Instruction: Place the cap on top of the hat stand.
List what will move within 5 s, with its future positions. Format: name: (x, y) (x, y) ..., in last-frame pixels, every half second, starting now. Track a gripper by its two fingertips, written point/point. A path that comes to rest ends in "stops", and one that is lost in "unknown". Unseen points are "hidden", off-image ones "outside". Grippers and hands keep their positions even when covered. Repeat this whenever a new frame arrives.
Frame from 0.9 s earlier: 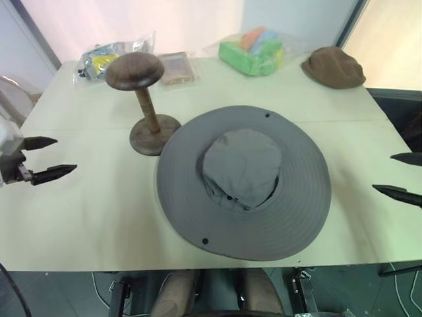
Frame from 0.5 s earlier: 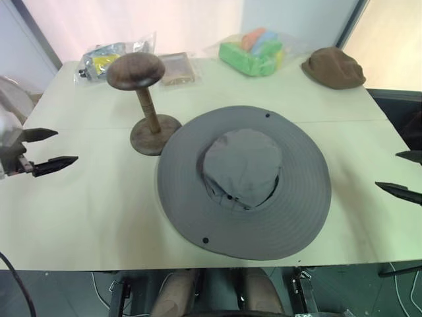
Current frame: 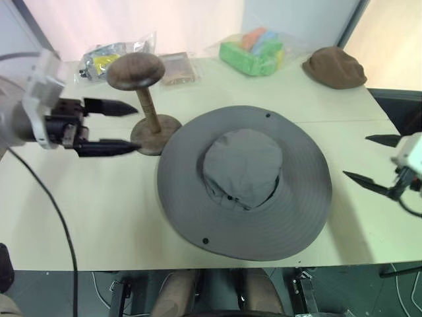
gray wide-brimmed hat: (244, 182) (244, 182) (240, 178) (235, 174) (233, 136) (233, 92) (234, 45) (214, 29) (195, 12) (143, 10) (74, 20)
left gripper: (139, 111)/(142, 146) (176, 132)/(166, 167) (175, 133)/(165, 168) (175, 134)/(164, 168) (148, 123)/(146, 155) (114, 109)/(122, 138) (86, 102)/(103, 128) (66, 98)/(86, 122) (46, 94)/(68, 116) (20, 97)/(44, 116) outside
right gripper: (365, 137)/(342, 171) (342, 199)/(328, 234) (311, 192)/(299, 231) (279, 185)/(269, 228) (280, 141)/(277, 157) (289, 78)/(285, 87) (303, 36)/(299, 42) outside outside outside outside

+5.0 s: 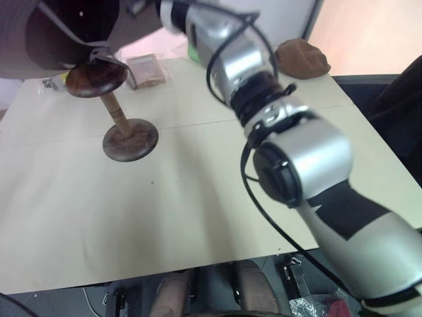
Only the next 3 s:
gray wide-brimmed hat: (74, 20) (83, 58) (93, 95) (100, 127) (111, 122) (117, 120) (118, 120)
left gripper: outside outside outside (3, 110)/(11, 133) (5, 120)/(24, 138) (6, 126)/(29, 142) (3, 134)/(27, 149)
right gripper: outside outside outside (165, 131)/(167, 137) (168, 123)/(167, 146) (220, 119)/(215, 152) (275, 111)/(265, 147)

